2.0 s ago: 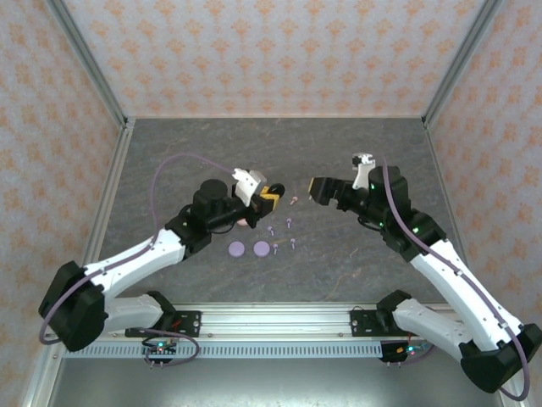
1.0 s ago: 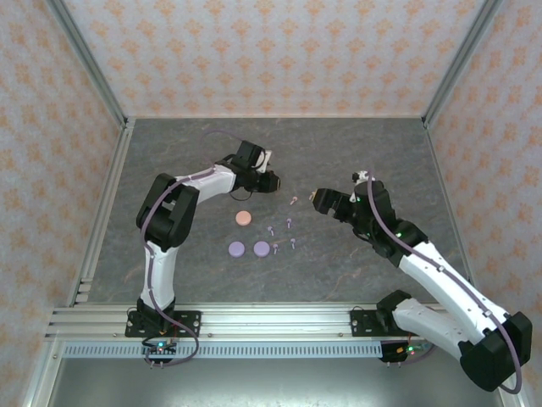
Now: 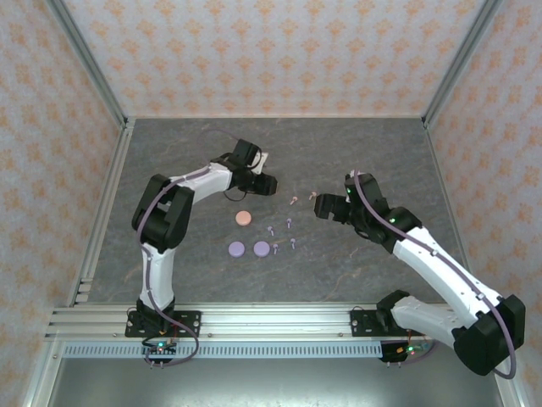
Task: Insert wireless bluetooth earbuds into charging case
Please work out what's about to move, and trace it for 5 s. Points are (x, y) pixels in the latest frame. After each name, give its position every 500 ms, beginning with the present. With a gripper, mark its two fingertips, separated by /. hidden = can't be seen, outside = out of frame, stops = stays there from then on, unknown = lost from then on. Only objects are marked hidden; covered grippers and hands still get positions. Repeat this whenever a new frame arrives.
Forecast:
robot's left gripper: (264, 186)/(276, 188) (243, 177)/(261, 181) (202, 192)/(223, 187) (188, 194)/(206, 186) (187, 195)/(206, 186) (187, 195)/(206, 186) (193, 194)/(211, 187) (220, 181)/(231, 184) (253, 196)/(258, 206) (266, 202)/(270, 209) (270, 203)/(273, 207)
robot's right gripper: (317, 209)/(346, 205) (308, 220)/(334, 213) (262, 250)/(277, 231) (262, 259)/(267, 237) (264, 262)/(267, 243) (261, 260)/(263, 245) (261, 247)/(263, 235) (264, 214)/(267, 198) (267, 212)/(270, 196) stops

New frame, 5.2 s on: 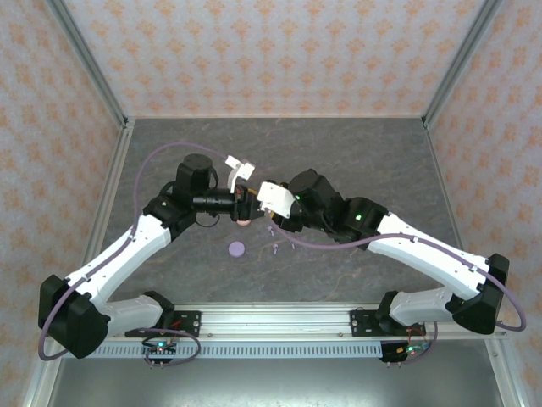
purple round charging case: hidden hidden (267, 197) (260, 198) (258, 197) (258, 195) (258, 196) (257, 201) (256, 216) (245, 222) (241, 222)
robot's left gripper: (271, 203)/(274, 207) (273, 204)/(275, 207) (267, 200)/(269, 202) (257, 200)/(259, 204) (256, 199)/(258, 204) (257, 199)/(259, 204) (258, 201)/(260, 206) (256, 207)/(258, 212) (254, 222)/(256, 227) (243, 229)/(244, 233) (241, 228)/(243, 233)
robot's right gripper: (269, 214)/(271, 197) (269, 215)/(271, 198) (277, 219)/(285, 189) (281, 218)/(288, 193) (267, 207)/(274, 187) (265, 200)/(272, 180) (264, 194)/(273, 175) (288, 191)/(298, 180) (275, 223)/(286, 220) (268, 236)/(279, 233) (267, 245)/(276, 243)

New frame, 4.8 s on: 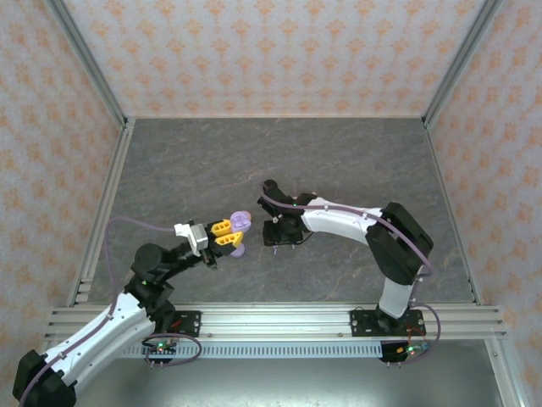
purple round charging case: (240, 222) (242, 222) (242, 222) (246, 221) (252, 218) (257, 217) stops
robot's left gripper: (240, 228)/(242, 232) (242, 228)/(244, 233) (242, 227)/(244, 232) (242, 227)/(244, 232) (249, 223)/(251, 227) (259, 223)/(261, 227) stops
robot's right gripper: (267, 245)/(277, 242) (269, 248)/(277, 245) (272, 249)/(276, 248) (274, 242)/(279, 240) (281, 217)/(284, 214) (275, 205)/(277, 199) (264, 208)/(267, 202) (260, 215)/(262, 209) (259, 214)/(261, 208) (256, 216)/(258, 210) (255, 220)/(257, 210)

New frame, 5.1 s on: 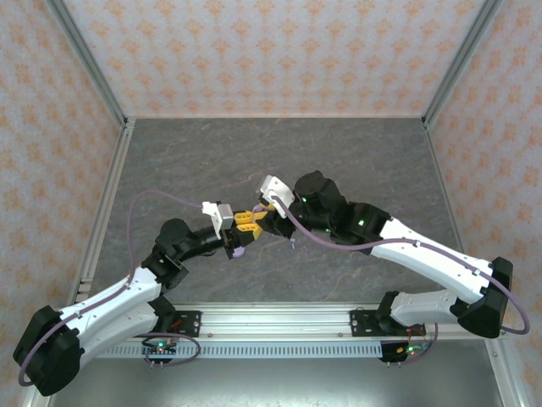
purple earbud: (293, 243) (293, 243) (293, 243) (293, 243) (293, 243) (292, 242) (287, 233) (279, 219) (271, 204) (265, 207) (263, 208)
robot's right gripper: (254, 221)/(257, 209) (253, 204)/(263, 183) (294, 201)/(308, 196) (288, 236)/(299, 233) (286, 244)/(294, 242) (288, 244)/(293, 243) (284, 223)/(288, 222) (288, 191)/(292, 189) (270, 198)/(273, 196) (265, 205)/(268, 203) (264, 206)/(267, 203)

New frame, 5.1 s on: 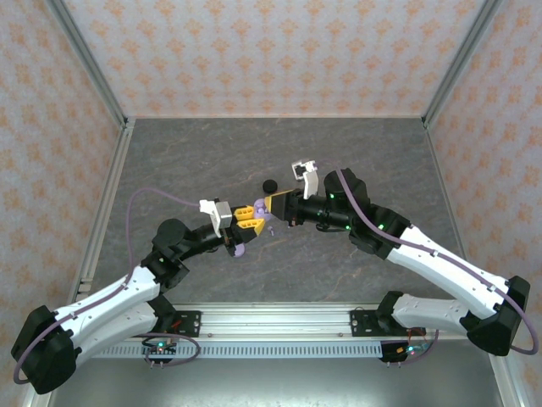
purple round charging case: (263, 209) (263, 210) (263, 210) (263, 210) (263, 211) (263, 211) (263, 213) (267, 212) (252, 187) (245, 180) hidden
robot's left gripper: (263, 215)/(264, 220) (263, 215)/(265, 220) (263, 215)/(265, 220) (263, 216)/(264, 220) (263, 216)/(264, 220) (263, 215)/(265, 220) (264, 216)/(266, 221) (266, 214)/(267, 219) (253, 190)/(257, 192) (242, 177)/(246, 176) (251, 182)/(254, 181)
robot's right gripper: (264, 206)/(267, 203) (266, 208)/(269, 205) (263, 211)/(268, 207) (265, 209)/(277, 197) (260, 217)/(269, 204) (258, 216)/(263, 203) (265, 220)/(269, 204) (279, 206)/(297, 194) (293, 208)/(320, 203) stops

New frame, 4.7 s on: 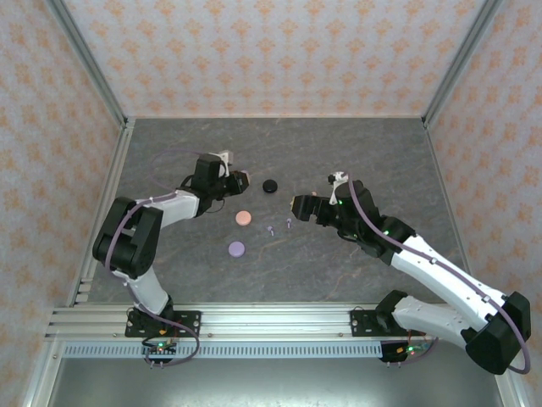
purple round charging case: (243, 177) hidden (251, 187) hidden hidden hidden hidden hidden hidden (251, 187) (251, 187)
pink round charging case: (243, 218) (243, 218) (243, 218) hidden hidden (243, 218) hidden hidden hidden (261, 193) (262, 195)
robot's left gripper: (246, 179)/(249, 178) (249, 183)/(254, 182) (239, 185)/(250, 181) (215, 173)/(231, 167) (181, 188)/(196, 175) (173, 193)/(188, 178) (174, 196)/(189, 181) (176, 196)/(191, 181) (197, 182)/(209, 172) (230, 179)/(238, 182) (254, 188)/(260, 193)
robot's right gripper: (292, 208)/(319, 203) (291, 207)/(317, 201) (292, 209)/(318, 204) (275, 214)/(299, 205) (237, 220)/(258, 208) (232, 224)/(249, 212) (234, 227)/(247, 217) (238, 227)/(247, 219) (244, 202)/(252, 191) (259, 200)/(263, 185) (260, 201)/(263, 186)

